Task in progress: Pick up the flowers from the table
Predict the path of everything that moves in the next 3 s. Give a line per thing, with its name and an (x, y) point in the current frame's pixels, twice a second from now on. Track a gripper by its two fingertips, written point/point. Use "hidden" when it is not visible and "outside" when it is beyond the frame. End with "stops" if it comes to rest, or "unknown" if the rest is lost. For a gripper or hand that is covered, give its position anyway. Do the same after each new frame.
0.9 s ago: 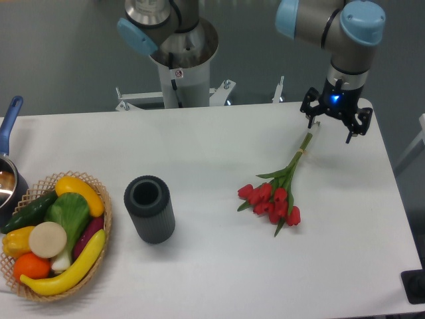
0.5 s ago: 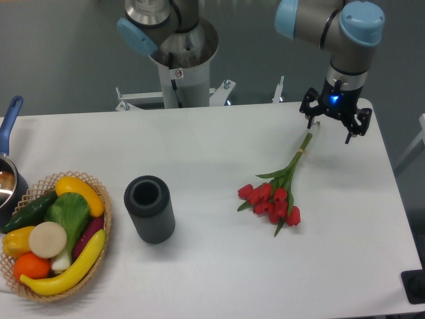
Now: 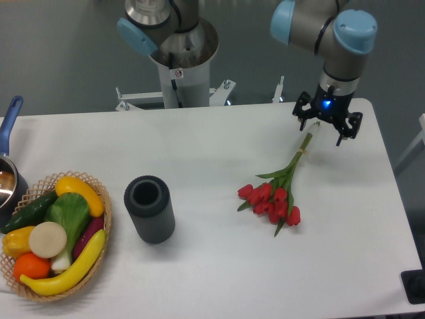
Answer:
bunch of red tulips: (280, 185) (280, 185) (280, 185) (282, 183) (290, 180) (306, 176) (315, 174)
gripper: (338, 142)/(304, 128) (319, 158)/(289, 143) (311, 172)/(283, 155) (294, 169)/(291, 167) (306, 159)/(305, 159) (326, 155)/(325, 155) (332, 148)/(330, 147)

